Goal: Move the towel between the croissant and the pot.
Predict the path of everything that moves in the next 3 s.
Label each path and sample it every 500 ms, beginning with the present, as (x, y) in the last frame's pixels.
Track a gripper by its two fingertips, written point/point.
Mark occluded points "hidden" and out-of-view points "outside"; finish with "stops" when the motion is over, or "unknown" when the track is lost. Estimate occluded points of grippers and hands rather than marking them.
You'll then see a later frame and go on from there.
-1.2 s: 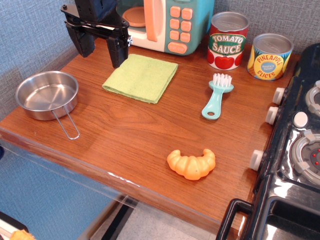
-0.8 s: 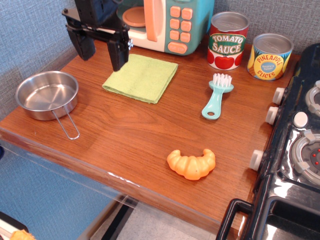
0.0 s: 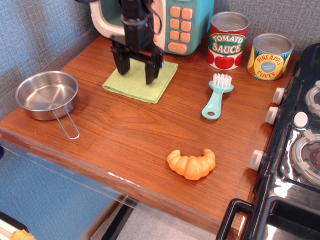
green folded towel: (142, 78) (142, 77) (144, 91) (141, 118) (135, 142) (133, 148) (141, 146)
orange toy croissant: (191, 164) (191, 164) (191, 164) (191, 164) (191, 164) (193, 165) (198, 166)
black robot gripper: (123, 74)/(150, 83) (127, 78)/(152, 88) (128, 91)/(153, 102) (124, 117)/(150, 131) (118, 140)/(144, 158) (117, 142)/(144, 160) (130, 124)/(159, 140)

